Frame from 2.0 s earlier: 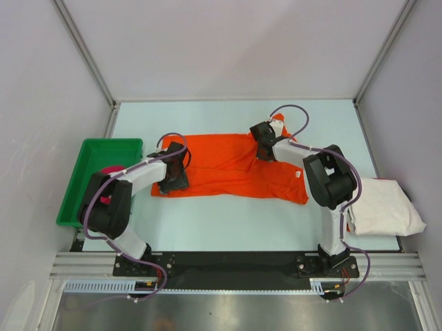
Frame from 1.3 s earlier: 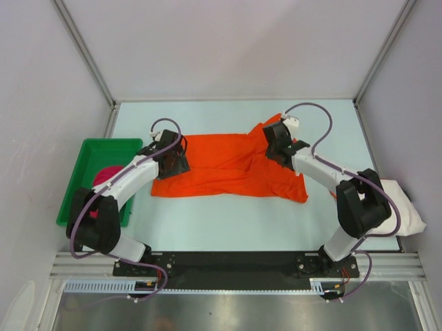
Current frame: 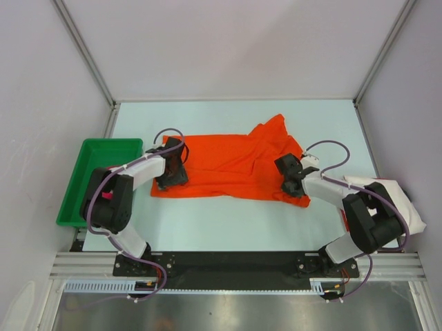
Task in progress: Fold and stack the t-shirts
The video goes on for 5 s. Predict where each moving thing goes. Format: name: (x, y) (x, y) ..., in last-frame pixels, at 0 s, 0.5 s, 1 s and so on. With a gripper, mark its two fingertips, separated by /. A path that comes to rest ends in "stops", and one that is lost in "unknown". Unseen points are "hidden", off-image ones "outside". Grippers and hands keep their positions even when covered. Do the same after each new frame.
orange t-shirt: (235, 166) (235, 170) (233, 173) stops
robot's left gripper: (167, 190)/(181, 185) (163, 195)/(178, 190) (158, 197)/(175, 191) (163, 181)/(180, 175) (172, 183)/(188, 179) (177, 183)/(192, 179) (177, 194)/(191, 189) (177, 194)/(191, 190) (177, 195)/(190, 191) (177, 186)/(192, 181) (180, 196)/(194, 193)
robot's right gripper: (291, 190)/(291, 191) (295, 195)/(296, 196) (295, 191)/(300, 193) (280, 175)/(288, 178) (270, 180)/(279, 182) (272, 181)/(279, 182) (273, 181)/(279, 183) (279, 189)/(285, 191) (286, 196)/(293, 199) (283, 183)/(288, 184) (280, 189)/(284, 190)

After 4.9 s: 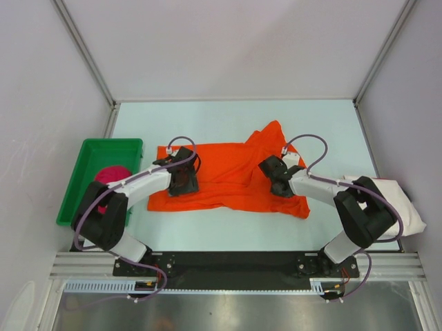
robot's left gripper: (180, 195)/(194, 192) (181, 194)/(194, 191) (178, 193)/(191, 189) (172, 182)/(188, 177) (162, 197)/(178, 192) (157, 201)/(173, 195) (157, 200)/(173, 194) (157, 203)/(173, 196) (154, 207)/(168, 200) (151, 212)/(164, 207) (151, 212)/(164, 207)
robot's right gripper: (280, 191)/(284, 192) (283, 183)/(287, 184) (287, 178)/(290, 180) (286, 173)/(293, 175) (300, 201)/(308, 204) (307, 214)/(314, 217) (302, 205)/(311, 210) (301, 207)/(308, 210) (301, 208)/(307, 211) (303, 210)/(304, 210) (307, 211)/(307, 211)

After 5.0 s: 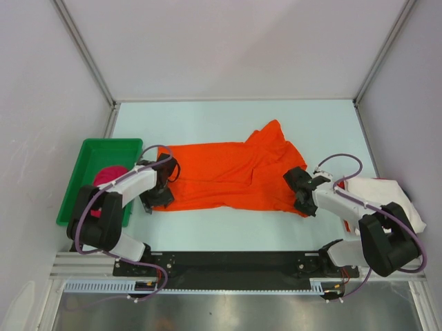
robot's left gripper: (151, 212)/(164, 207) (150, 212)/(163, 206) (149, 212)/(162, 206) (147, 212)/(161, 205) (153, 189)/(173, 180) (171, 164)/(186, 159) (184, 141)/(196, 138) (183, 154)/(195, 151) (183, 156)/(195, 153) (182, 156)/(193, 152) (159, 148)/(165, 145)
robot's right gripper: (307, 211)/(307, 211) (311, 210)/(311, 210) (313, 209)/(313, 209) (315, 208)/(315, 209) (294, 185)/(314, 194) (286, 164)/(286, 164) (270, 120)/(282, 124) (271, 117)/(281, 120) (273, 119)/(278, 121) (275, 122)/(275, 122) (274, 126)/(274, 126)

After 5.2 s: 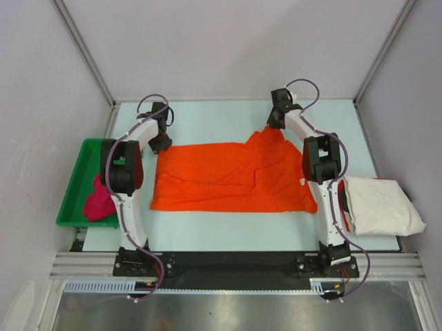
orange t-shirt: (237, 177) (237, 177) (237, 177) (237, 177) (237, 176) (237, 177) (236, 180) (235, 188) stops
robot's left gripper: (159, 153)/(165, 150) (159, 149)/(167, 145) (159, 150)/(164, 147) (161, 149)/(161, 149) (159, 142)/(159, 142) (160, 148)/(160, 148) (154, 156)/(154, 156) (153, 170)/(153, 170) (152, 182)/(152, 182) (153, 190)/(153, 190) (154, 196)/(155, 196)
robot's right gripper: (274, 126)/(274, 126) (272, 126)/(272, 126) (272, 126)/(272, 126) (272, 126)/(272, 126) (280, 111)/(280, 111) (295, 124)/(295, 124) (298, 141)/(298, 141) (296, 174)/(296, 174) (301, 189)/(301, 189) (299, 199)/(299, 199) (296, 204)/(296, 204)

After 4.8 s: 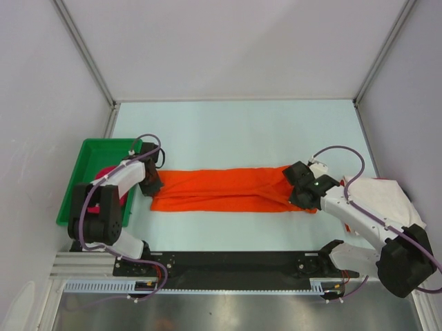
robot's left gripper: (154, 195)/(154, 195) (150, 189)/(160, 185) (164, 181)/(170, 178) (167, 178)/(172, 176) (167, 178)/(172, 176) (174, 173)/(180, 170) (180, 180)/(185, 179) (176, 185)/(180, 183) (172, 177)/(179, 174) (169, 170)/(176, 167) (176, 164)/(181, 163)
robot's right gripper: (297, 202)/(297, 202) (288, 191)/(298, 195) (276, 184)/(278, 184) (266, 191)/(267, 191) (249, 213)/(250, 213) (274, 168)/(275, 169) (279, 176)/(280, 177) (288, 171)/(288, 172) (282, 165)/(288, 168) (274, 185)/(286, 187) (282, 216)/(294, 219)

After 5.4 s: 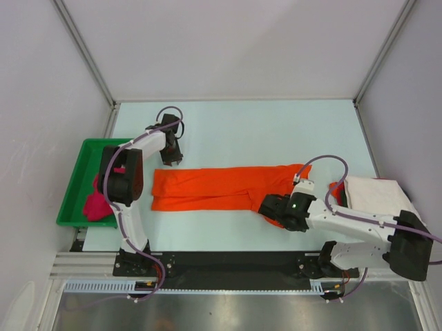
orange t-shirt: (238, 191) (238, 191) (238, 191) (238, 191) (238, 190) (236, 186) (231, 182) (237, 181) (241, 180) stops
robot's left gripper: (172, 165)/(177, 164) (173, 165)/(177, 164) (175, 164)/(175, 164) (173, 167)/(173, 167) (172, 178)/(172, 178) (175, 186)/(175, 186) (191, 203)/(191, 203) (216, 216)/(216, 216) (227, 217)/(227, 217) (207, 175)/(218, 175) (226, 179)/(230, 179)
robot's right gripper: (289, 218)/(299, 221) (293, 217)/(293, 217) (293, 218)/(293, 218) (294, 215)/(294, 215) (300, 204)/(300, 204) (299, 181)/(299, 181) (273, 150)/(273, 150) (255, 133)/(255, 133) (250, 134)/(250, 134) (261, 111)/(274, 115) (252, 184)/(262, 184)

